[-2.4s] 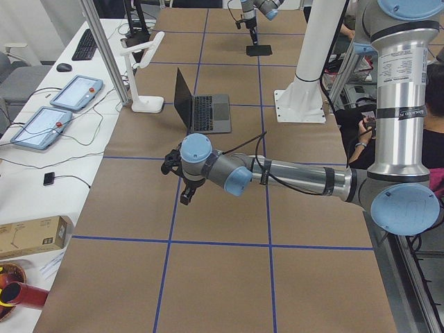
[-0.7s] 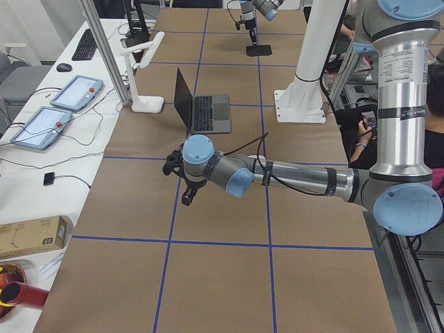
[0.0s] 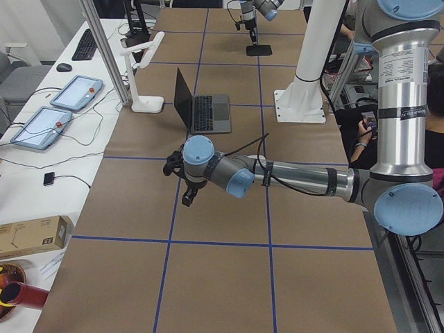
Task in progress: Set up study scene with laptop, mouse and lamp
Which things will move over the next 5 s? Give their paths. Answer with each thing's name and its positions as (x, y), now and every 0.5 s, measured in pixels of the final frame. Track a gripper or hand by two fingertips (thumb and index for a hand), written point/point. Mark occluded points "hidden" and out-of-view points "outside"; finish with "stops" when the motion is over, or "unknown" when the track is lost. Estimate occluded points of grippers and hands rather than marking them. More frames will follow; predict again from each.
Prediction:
black mouse pad: (259, 50) (258, 50) (256, 50) (248, 50) (237, 49) (227, 46) (217, 44) (210, 43) (213, 48) (216, 53) (218, 59)
robot's right gripper: (257, 47)/(256, 47) (256, 47)/(256, 46) (254, 46)/(254, 46) (248, 46)/(248, 46) (236, 42)/(236, 42) (224, 38)/(224, 38) (214, 35)/(214, 35) (207, 37)/(207, 37) (213, 44)/(213, 44) (216, 49)/(216, 49) (216, 51)/(216, 51)

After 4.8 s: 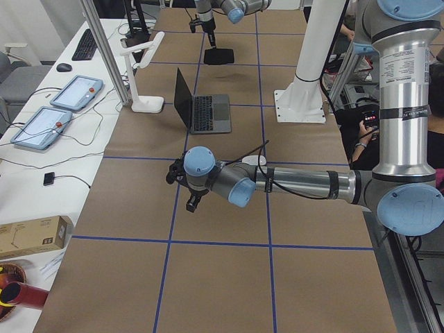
black mouse pad: (219, 56) (218, 64) (217, 71) (216, 77) stops
robot's left gripper: (194, 206)/(205, 186) (194, 208)/(204, 188) (194, 209)/(204, 189) (192, 204)/(201, 183) (193, 191)/(198, 170) (206, 181)/(206, 161) (219, 179)/(219, 161) (229, 171)/(229, 154) (239, 165)/(239, 149) (245, 163)/(245, 149) (248, 164)/(249, 149)
robot's right gripper: (216, 51)/(216, 51) (215, 48)/(215, 48) (214, 49)/(214, 47) (214, 49)/(213, 41) (213, 42)/(212, 35) stops

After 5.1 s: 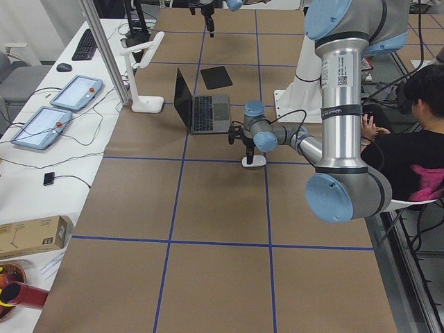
white computer mouse: (254, 161) (254, 161) (254, 160) (254, 160) (254, 159) (254, 158) (254, 157) (254, 152) (252, 141) (250, 131) (246, 115)
hand on the left: (372, 121)/(366, 114) (372, 122)/(363, 119) (370, 123)/(362, 120) (368, 124)/(361, 120) (365, 125)/(360, 120) stops
robot's left gripper: (248, 164)/(249, 150) (249, 165)/(250, 151) (252, 166)/(253, 153) (254, 167)/(254, 153) (254, 166)/(255, 154) (254, 164)/(254, 154) (254, 164)/(254, 154) (255, 163)/(255, 153) (255, 158)/(255, 148) (250, 135)/(250, 126) (244, 117)/(245, 109)

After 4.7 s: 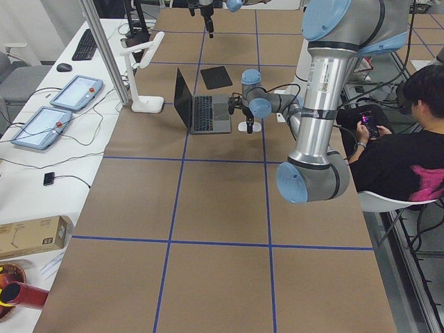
white computer mouse: (250, 127) (244, 109) (238, 94) (231, 86) (225, 78) (223, 74) (220, 71) (217, 68) (217, 73) (216, 79) (215, 85)
robot's left gripper: (248, 128)/(249, 119) (242, 112)/(243, 104) (237, 100)/(239, 92) (232, 91)/(233, 83) (225, 84)/(227, 77) (221, 78)/(222, 71) (218, 74)/(220, 67) (217, 73)/(219, 66) (216, 73)/(218, 65) (217, 71)/(219, 61) (219, 67)/(223, 57)
robot's right gripper: (213, 39)/(210, 32) (213, 39)/(210, 33) (212, 40)/(210, 33) (212, 40)/(210, 33) (212, 40)/(209, 33) (212, 39)/(209, 33) (211, 39)/(209, 32) (211, 39)/(209, 32) (210, 38)/(208, 31) (209, 36)/(207, 30) (203, 26)/(202, 20)

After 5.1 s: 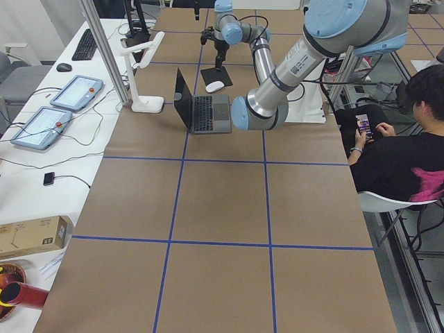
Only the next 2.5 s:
robot's left gripper: (219, 70)/(223, 60) (214, 86)/(220, 75) (199, 107)/(208, 94) (173, 151)/(183, 134) (161, 207)/(173, 185) (172, 246)/(182, 221)
robot's right gripper: (201, 23)/(200, 17) (196, 12)/(197, 5) (198, 8)/(199, 1) (201, 9)/(202, 2) (204, 10)/(205, 3) (210, 7)/(211, 1)

